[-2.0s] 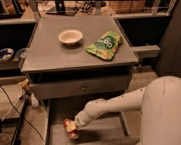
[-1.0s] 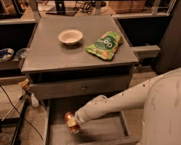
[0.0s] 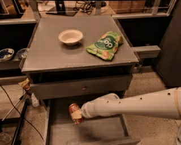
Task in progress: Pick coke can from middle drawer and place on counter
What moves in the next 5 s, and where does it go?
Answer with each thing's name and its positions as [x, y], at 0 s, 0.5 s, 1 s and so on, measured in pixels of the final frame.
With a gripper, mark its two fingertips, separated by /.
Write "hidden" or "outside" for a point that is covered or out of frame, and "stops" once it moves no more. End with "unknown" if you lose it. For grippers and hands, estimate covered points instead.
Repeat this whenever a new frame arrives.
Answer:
red coke can: [76, 114] [76, 113] [76, 110] [77, 110] [77, 109] [80, 106] [81, 106] [84, 102] [85, 101] [84, 96] [82, 89]
robot gripper: [72, 116]/[76, 111] [71, 115]/[76, 110] [71, 113]/[76, 108] [72, 112]/[77, 107] [73, 110]/[77, 106] [75, 108]/[80, 104] [76, 108]/[81, 103] [79, 104]/[84, 99] [80, 103]/[86, 98] [79, 98]/[86, 93] [77, 92]/[85, 86]

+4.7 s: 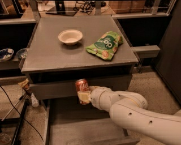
red coke can: [83, 92] [82, 88] [81, 83] [80, 79] [79, 77] [82, 65] [83, 56] [83, 51] [81, 51] [74, 49] [70, 48]
robot gripper: [78, 94]/[85, 89] [77, 90]/[85, 85] [76, 86]/[85, 80] [75, 82]/[85, 76] [74, 80]/[85, 73] [76, 68]/[87, 62] [77, 59]/[89, 53] [77, 55]/[89, 48] [75, 54]/[88, 48] [69, 52]/[81, 46] [64, 52]/[76, 46]

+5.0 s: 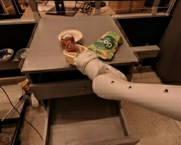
red coke can: [70, 48] [68, 47] [67, 46] [67, 46] [67, 44] [69, 46] [69, 47] [71, 49] [73, 50] stops
robot gripper: [64, 52]/[76, 46] [63, 50]/[74, 45] [62, 49]/[73, 44] [61, 48]/[73, 44] [62, 47]/[74, 43] [63, 48]/[75, 44] [63, 50]/[76, 46] [65, 52]/[78, 48] [66, 53]/[80, 50] [66, 53]/[81, 51] [66, 53]/[81, 51]

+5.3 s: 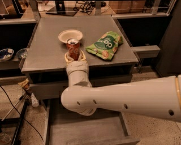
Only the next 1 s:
robot gripper: [66, 53]/[81, 51] [64, 55]/[86, 52] [57, 59]/[96, 55]

